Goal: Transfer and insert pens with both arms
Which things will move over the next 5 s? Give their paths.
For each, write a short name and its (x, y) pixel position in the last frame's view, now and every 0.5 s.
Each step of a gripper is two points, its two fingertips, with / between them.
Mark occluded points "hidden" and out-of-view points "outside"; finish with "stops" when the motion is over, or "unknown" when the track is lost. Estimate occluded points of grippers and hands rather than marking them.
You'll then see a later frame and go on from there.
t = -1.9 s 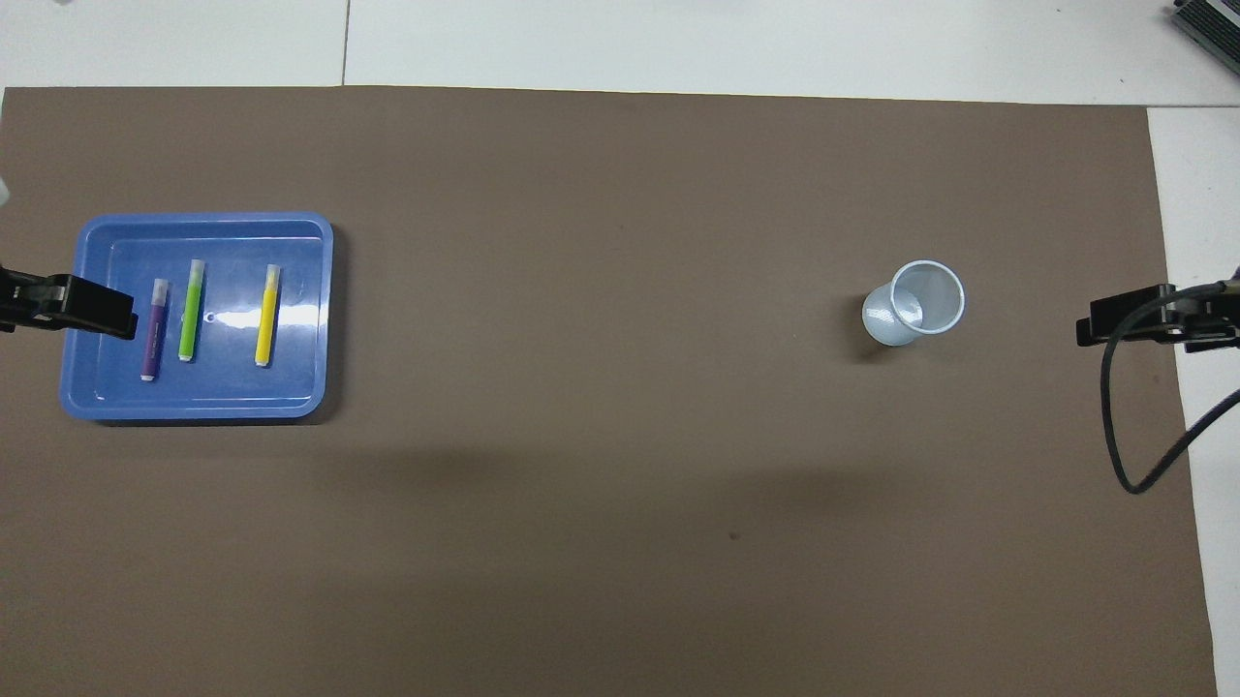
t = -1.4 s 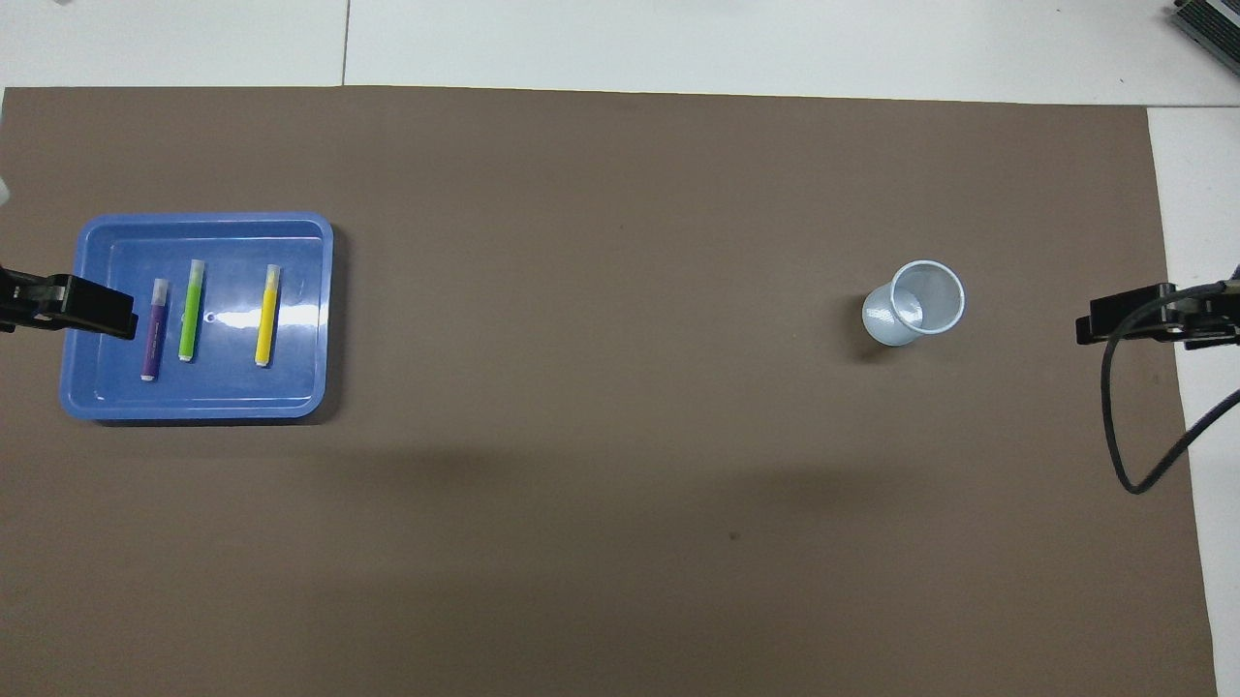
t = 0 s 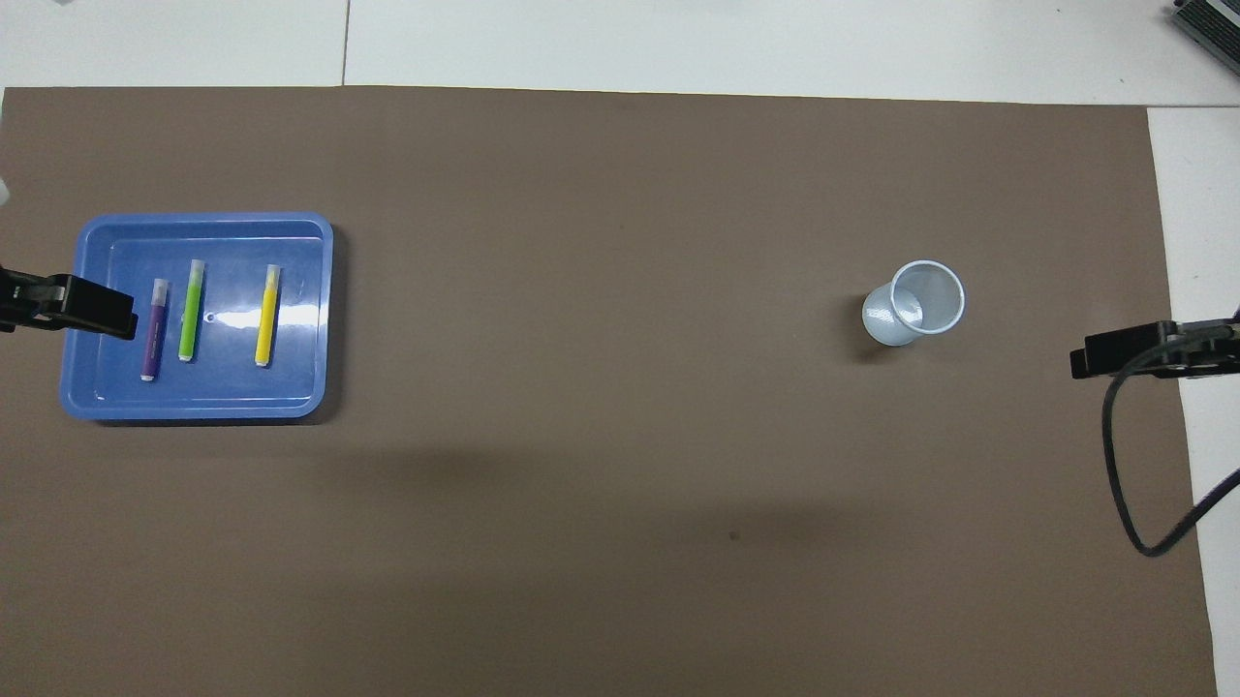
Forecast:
robot's left gripper: (124, 325)/(11, 319) (124, 325)/(11, 319) (111, 325)/outside (160, 362)/(55, 358) (200, 364)/(107, 360) (220, 345)/(137, 347) (244, 310)/(170, 313) (255, 284)/(189, 285) (268, 284)/(210, 284) (277, 295)/(225, 296) (281, 303)/(236, 303)
robot's right gripper: (1187, 366)/(1080, 366) (1184, 368)/(1080, 379) (1161, 376)/(1058, 396) (1146, 402)/(1051, 418) (1142, 390)/(1046, 400) (1072, 371)/(974, 368) (1007, 351)/(914, 328) (863, 347)/(772, 315) (784, 332)/(696, 302) (738, 343)/(652, 315) (709, 346)/(626, 321)

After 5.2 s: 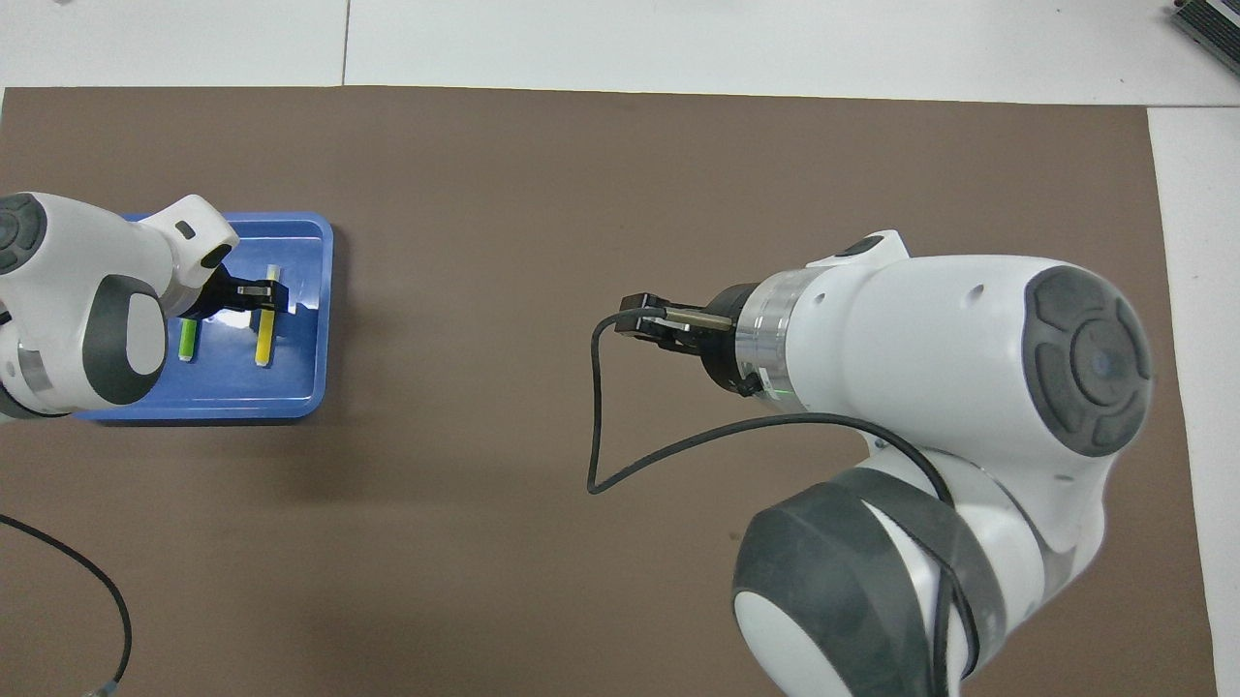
yellow pen: (267, 316) (267, 316) (266, 316) (258, 320) (251, 325) (274, 324) (383, 325) (459, 320) (496, 319) (519, 323) (542, 329)
robot's left gripper: (282, 302)/(242, 302) (286, 304)/(248, 304) (282, 304)/(252, 304) (271, 310)/(259, 310) (243, 310)/(230, 310) (282, 311)/(270, 316) (392, 311)/(384, 323) (468, 314)/(462, 327) (495, 308)/(491, 322) (528, 319)/(524, 334) (546, 319)/(543, 334)
robot's right gripper: (691, 341)/(629, 323) (687, 332)/(625, 313) (650, 331)/(584, 314) (637, 330)/(566, 307) (623, 327)/(554, 298) (612, 324)/(547, 290) (606, 319)/(547, 279) (563, 339)/(506, 302) (586, 350)/(531, 322) (610, 343)/(560, 317) (605, 348)/(558, 325)

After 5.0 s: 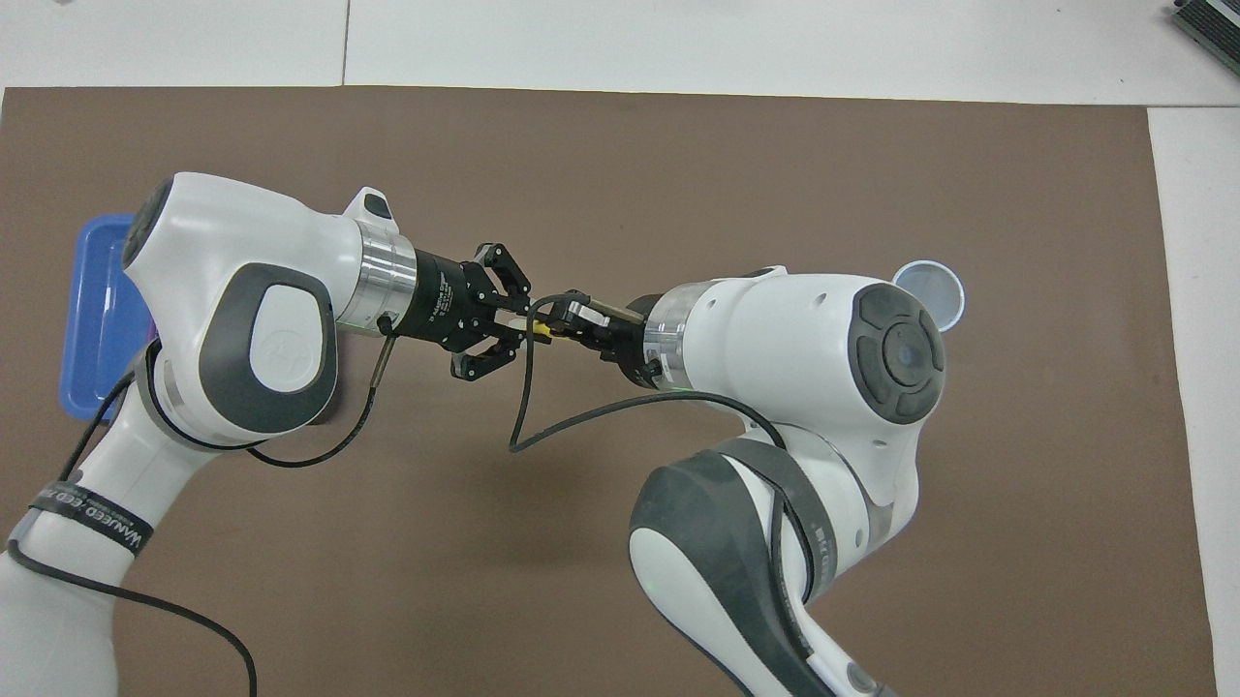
yellow pen: (544, 329) (546, 326) (546, 325) (547, 325) (582, 330) (688, 343) (794, 355) (898, 360) (949, 315) (943, 298) (936, 299)
robot's left gripper: (548, 319)/(544, 334) (554, 318)/(551, 333) (554, 317)/(551, 332) (555, 317)/(552, 332) (559, 309)/(555, 332) (531, 274)/(514, 356) (493, 292)/(463, 366) (399, 293)/(351, 351) (320, 296)/(252, 323) (266, 293)/(197, 304) (212, 283)/(137, 287)
robot's right gripper: (604, 349)/(558, 326) (597, 348)/(562, 331) (597, 341)/(568, 326) (588, 335)/(572, 327) (598, 324)/(583, 317) (648, 319)/(633, 314) (815, 359)/(798, 357) (926, 357)/(908, 358) (978, 312)/(960, 314) (978, 288)/(961, 292) (966, 285)/(950, 288)

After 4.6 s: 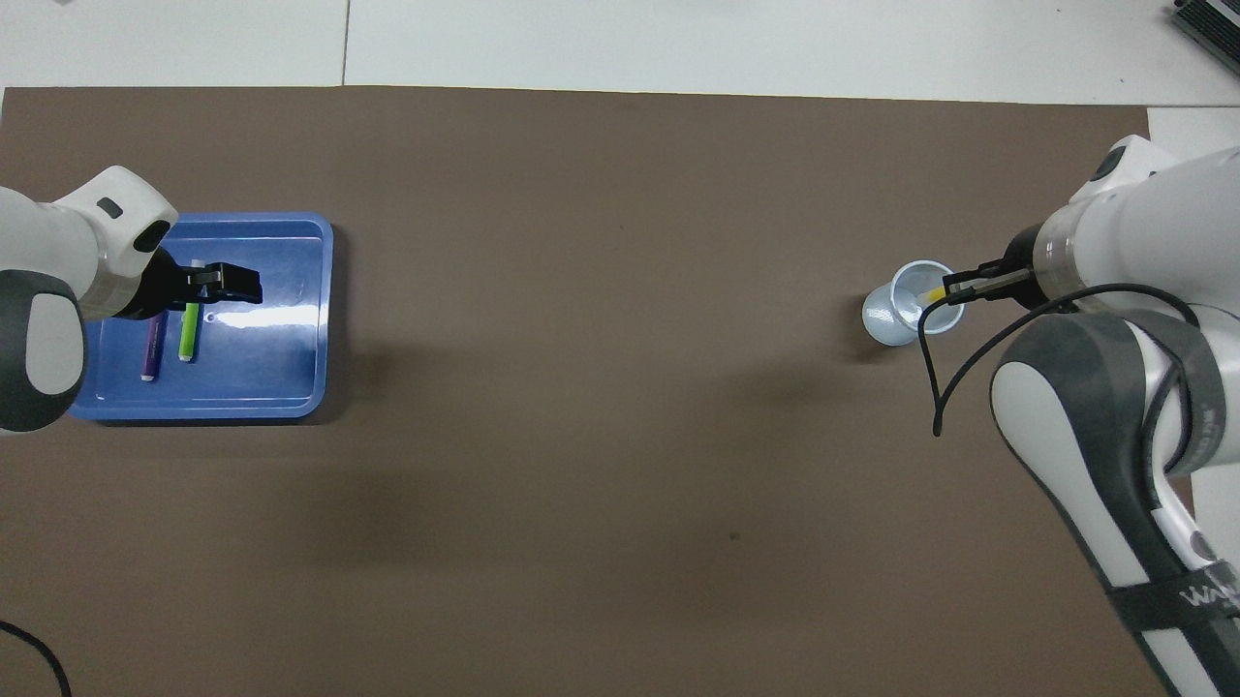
yellow pen: (942, 294) (934, 301) (926, 307) (919, 310) (914, 312) (913, 312) hidden hidden (924, 296) stops
green pen: (192, 310) (192, 310) (192, 310) (192, 310) (192, 310) (192, 310) (192, 310) (192, 310) (194, 310) (202, 312) (231, 318)
robot's left gripper: (253, 291)/(181, 299) (209, 283)/(135, 285) (197, 288)/(129, 285) (203, 276)/(138, 270) (208, 269)/(146, 261) (210, 267)/(152, 259) (213, 277)/(159, 270) (212, 291)/(159, 287) (215, 295)/(179, 292) (204, 297)/(192, 296) (208, 297)/(196, 297)
robot's right gripper: (975, 284)/(959, 287) (960, 292)/(944, 295) (959, 301)/(944, 304) (948, 298)/(933, 301) (942, 302)/(927, 305) (941, 300)/(922, 304) (971, 297)/(899, 311) (977, 282)/(903, 297) (1036, 269)/(948, 287) (1046, 310)/(945, 338) (1044, 329)/(941, 349)

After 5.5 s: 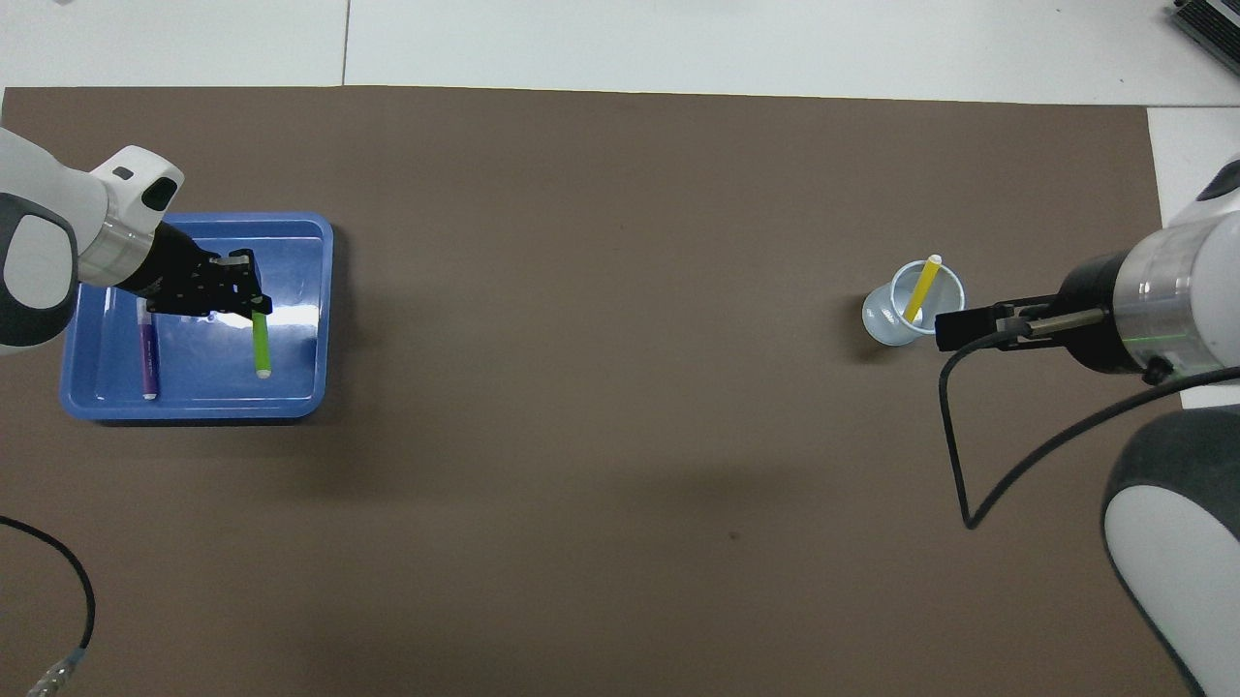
green pen: (258, 323) (377, 320) (469, 305) (548, 292) (576, 292) (604, 291) (621, 290) (626, 290) (640, 291) (726, 282) (858, 272)
robot's left gripper: (267, 305)/(255, 309) (389, 303)/(379, 313) (466, 294)/(460, 307) (550, 284)/(547, 298) (609, 291)/(608, 306) (615, 285)/(614, 299) (612, 281)/(612, 296) (613, 277)/(612, 300) (599, 241)/(594, 326) (576, 280)/(559, 360) (506, 304)/(458, 365)
robot's right gripper: (1046, 323)/(943, 332) (953, 334)/(862, 318) (830, 325)/(743, 311) (721, 310)/(639, 290) (691, 292)/(621, 275) (677, 282)/(614, 271) (660, 276)/(637, 272) (652, 276)/(636, 273) (654, 276)/(639, 274) (717, 267)/(701, 270) (869, 254)/(853, 260)

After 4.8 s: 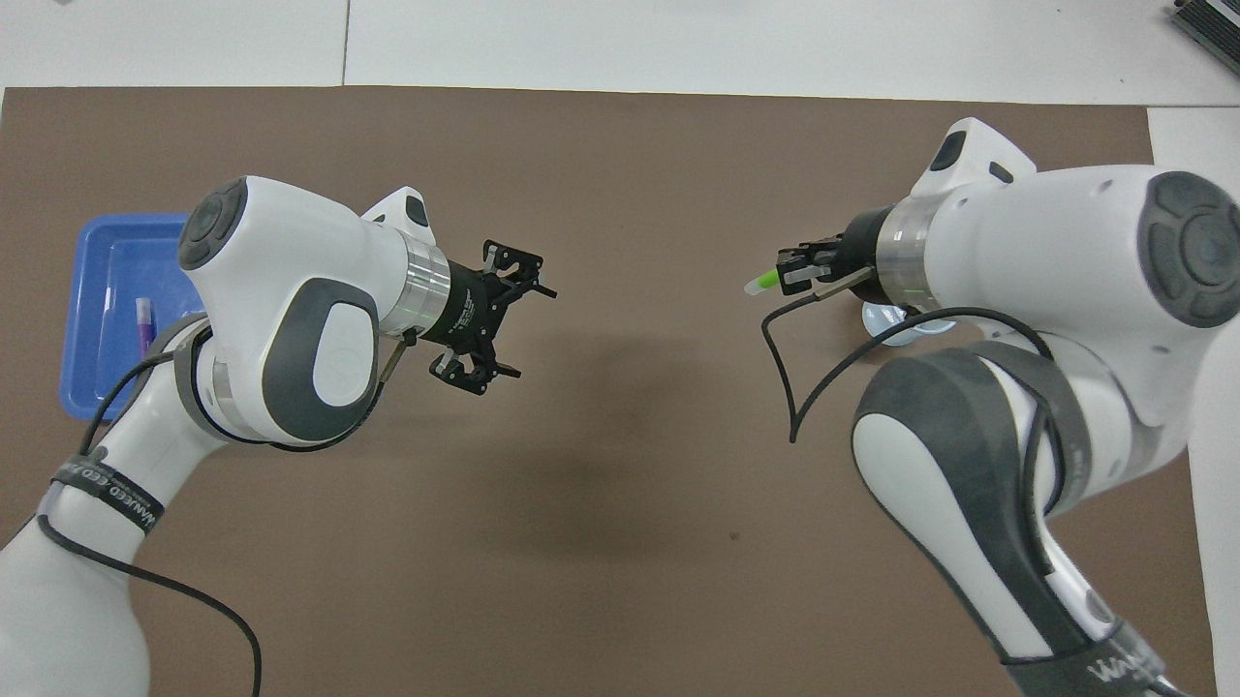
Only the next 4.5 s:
green pen: (787, 275) (943, 268) (979, 284) (982, 284) (976, 283) (966, 284) (955, 287) (945, 293) (934, 304) (923, 308)
robot's left gripper: (549, 293)/(518, 366) (441, 299)/(387, 351) (398, 313)/(343, 360) (387, 324)/(319, 350) (317, 304)/(241, 307) (240, 280)/(166, 278) (174, 300)/(102, 304) (172, 324)/(103, 330) (175, 334)/(116, 339) (169, 336)/(125, 340)
robot's right gripper: (800, 254)/(784, 259) (965, 247)/(949, 254) (1007, 265)/(992, 271) (1010, 263)/(995, 269) (1003, 266)/(988, 271) (990, 267)/(975, 272) (975, 271)/(960, 276) (970, 275)/(956, 280) (989, 271)/(938, 289) (970, 275)/(903, 293)

